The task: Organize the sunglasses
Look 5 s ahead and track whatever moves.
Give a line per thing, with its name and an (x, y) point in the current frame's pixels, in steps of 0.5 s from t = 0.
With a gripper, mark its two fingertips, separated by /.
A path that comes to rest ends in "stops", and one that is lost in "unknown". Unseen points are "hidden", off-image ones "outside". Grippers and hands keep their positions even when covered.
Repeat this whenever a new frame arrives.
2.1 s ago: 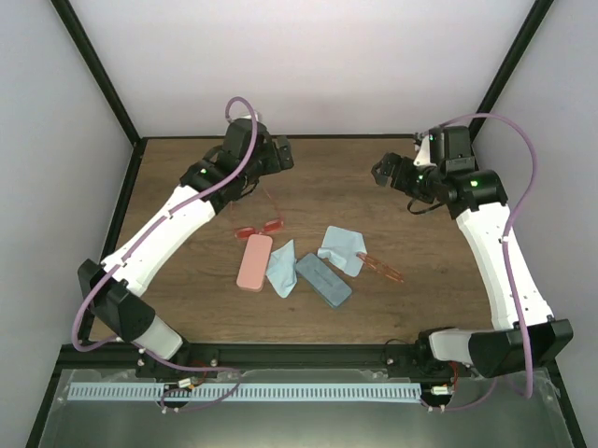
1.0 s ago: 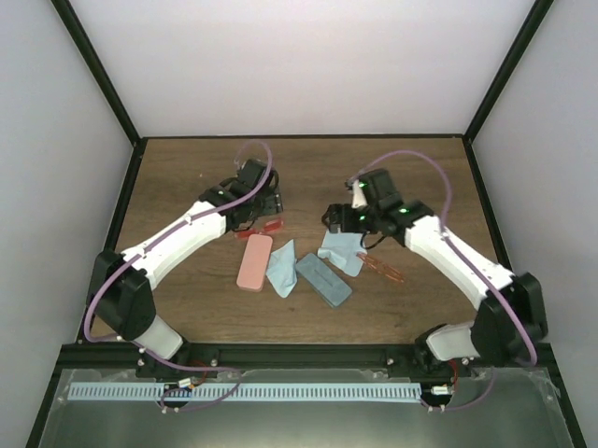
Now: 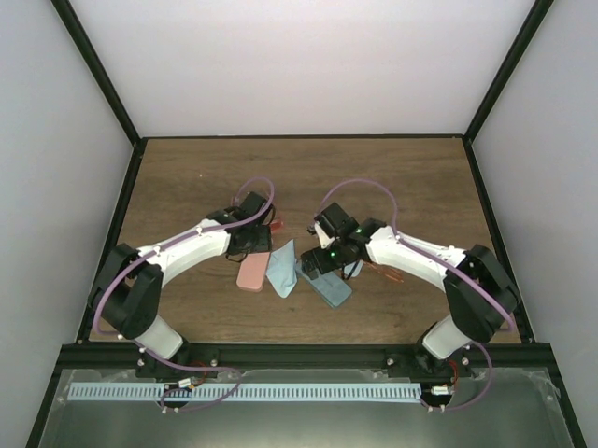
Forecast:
blue-grey glasses case with green lining: (323, 281) (323, 281) (323, 281) (323, 281) (324, 281) (324, 280) (323, 279) (325, 258) (315, 227) (313, 221) (310, 216)
robot's left gripper: (245, 244)/(267, 242) (246, 244)/(268, 242) (242, 247)/(264, 245) (242, 247)/(265, 245) (243, 247)/(265, 245) (244, 248)/(266, 245) (245, 246)/(267, 243) (269, 235)/(285, 233) (278, 221)/(300, 211) (291, 209)/(306, 202) (295, 203)/(307, 197)
robot's right gripper: (302, 271)/(331, 259) (305, 281)/(330, 268) (311, 289)/(336, 277) (311, 284)/(338, 271) (309, 284)/(336, 271) (313, 284)/(332, 274) (311, 283)/(332, 275) (313, 261)/(334, 258) (310, 222)/(322, 228) (312, 215)/(317, 223) (312, 209)/(314, 218)

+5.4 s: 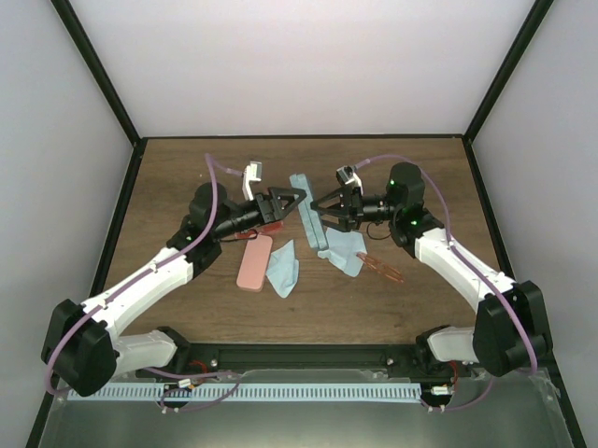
blue-grey glasses case with green lining: (308, 212) (308, 212) (309, 212) (311, 210) (313, 208) (314, 209) (313, 212) (313, 221) (314, 240) (317, 264) (318, 263)
robot's left gripper: (296, 200)/(306, 195) (293, 202)/(304, 197) (292, 202)/(304, 198) (290, 201)/(303, 197) (290, 199)/(305, 196) (288, 200)/(304, 197) (284, 218)/(302, 214) (280, 217)/(304, 214) (273, 211)/(293, 206) (270, 219)/(290, 213) (269, 224)/(289, 218)
robot's right gripper: (313, 207)/(313, 216) (313, 206)/(313, 216) (313, 206)/(313, 217) (318, 202)/(317, 214) (319, 200)/(319, 212) (321, 199)/(321, 213) (322, 197)/(322, 209) (321, 200)/(323, 208) (317, 225)/(322, 234) (317, 251)/(324, 262) (316, 244)/(332, 254)

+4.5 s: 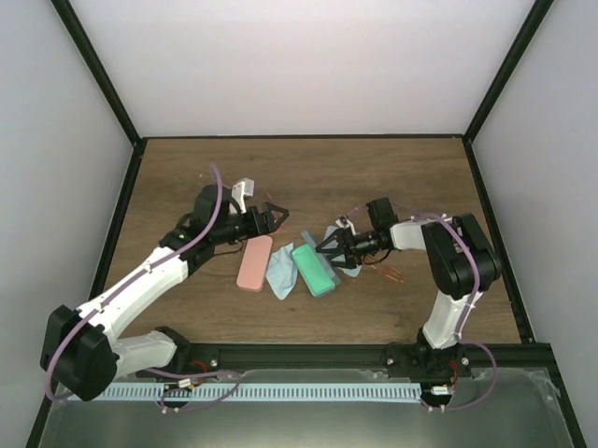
blue-grey glasses case with green lining: (317, 266) (318, 263) (321, 258) (324, 254) (323, 256) (321, 255) (317, 246) (304, 207) (306, 214) stops
robot's left gripper: (270, 220)/(289, 214) (269, 224)/(289, 218) (270, 227)/(289, 221) (266, 228)/(286, 221) (271, 221)/(289, 215) (271, 221)/(289, 215) (269, 221)/(287, 215) (268, 223)/(286, 217) (265, 226)/(283, 222) (306, 232)/(311, 231) (333, 239)/(338, 239)
robot's right gripper: (317, 251)/(324, 262) (315, 244)/(333, 253) (313, 254)/(329, 254) (316, 216)/(326, 215) (321, 226)/(342, 224) (325, 246)/(337, 245) (331, 244)/(335, 244) (318, 206)/(322, 206) (312, 197)/(328, 195) (344, 242)/(346, 242) (353, 259)/(355, 260)

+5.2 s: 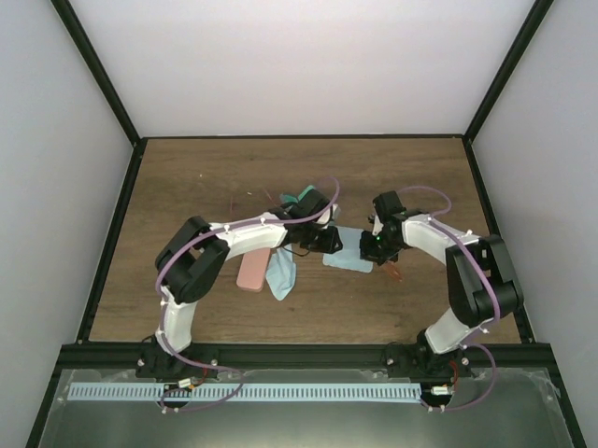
square light blue cloth: (350, 249) (352, 248) (347, 252) (342, 259) (340, 265) (340, 265) (343, 273) (344, 277) (345, 277) (346, 277) (338, 275)
robot's left gripper: (335, 247)/(341, 247) (328, 252)/(336, 253) (315, 240)/(324, 240) (308, 227)/(319, 226) (313, 234)/(319, 234) (324, 256)/(327, 257) (320, 248)/(324, 249) (314, 235)/(322, 236) (317, 263)/(334, 265) (320, 270)/(323, 270) (315, 262)/(318, 262)
robot's right gripper: (362, 256)/(365, 257) (358, 246)/(367, 248) (349, 261)/(358, 262) (331, 285)/(343, 285) (342, 260)/(350, 261) (350, 269)/(354, 269) (349, 283)/(356, 284) (342, 300)/(351, 300) (348, 253)/(357, 254) (344, 250)/(344, 250) (346, 259)/(346, 259)

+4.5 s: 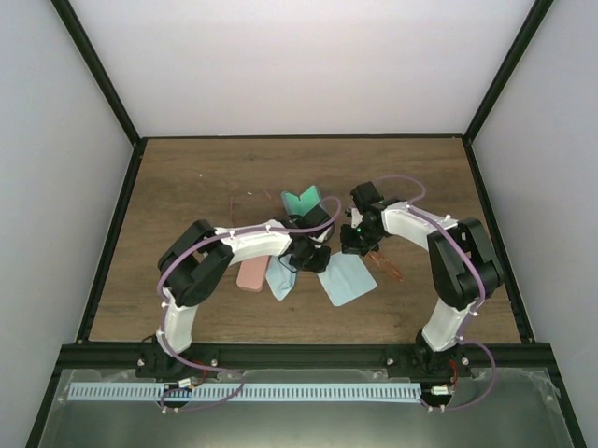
square light blue cloth: (346, 277) (337, 274) (330, 269) stops
robot's left gripper: (320, 270)/(323, 270) (312, 259)/(316, 260) (307, 252)/(318, 253) (294, 250)/(309, 251) (305, 240)/(307, 240) (309, 245)/(310, 245) (303, 257)/(303, 257) (292, 275)/(293, 275) (320, 234)/(321, 234) (318, 253)/(320, 253) (308, 272)/(311, 272)
robot's right gripper: (344, 251)/(344, 251) (345, 259)/(345, 259) (342, 243)/(346, 243) (341, 239)/(350, 240) (334, 270)/(337, 270) (337, 280)/(339, 280) (353, 264)/(355, 264) (348, 245)/(350, 245) (334, 270)/(336, 271) (339, 282)/(341, 282) (345, 275)/(347, 276)

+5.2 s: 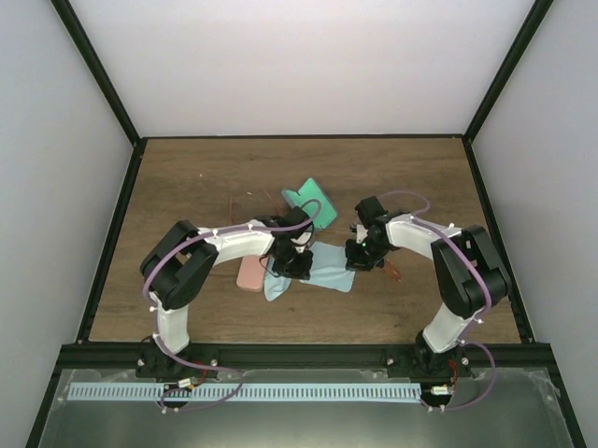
robot's left gripper: (305, 278)/(308, 278) (317, 233)/(333, 235) (299, 242)/(314, 245) (302, 242)/(315, 244) (305, 242)/(313, 244) (312, 244)/(312, 244) (312, 244)/(313, 244) (309, 246)/(309, 246) (310, 241)/(310, 241) (302, 252)/(303, 252) (304, 248)/(304, 249)
robot's right gripper: (348, 268)/(350, 268) (344, 244)/(356, 246) (347, 252)/(354, 253) (347, 252)/(356, 253) (348, 251)/(357, 252) (350, 251)/(350, 251) (349, 251)/(349, 251) (347, 252)/(347, 252) (345, 257)/(345, 257) (342, 261)/(342, 261) (341, 264)/(341, 264)

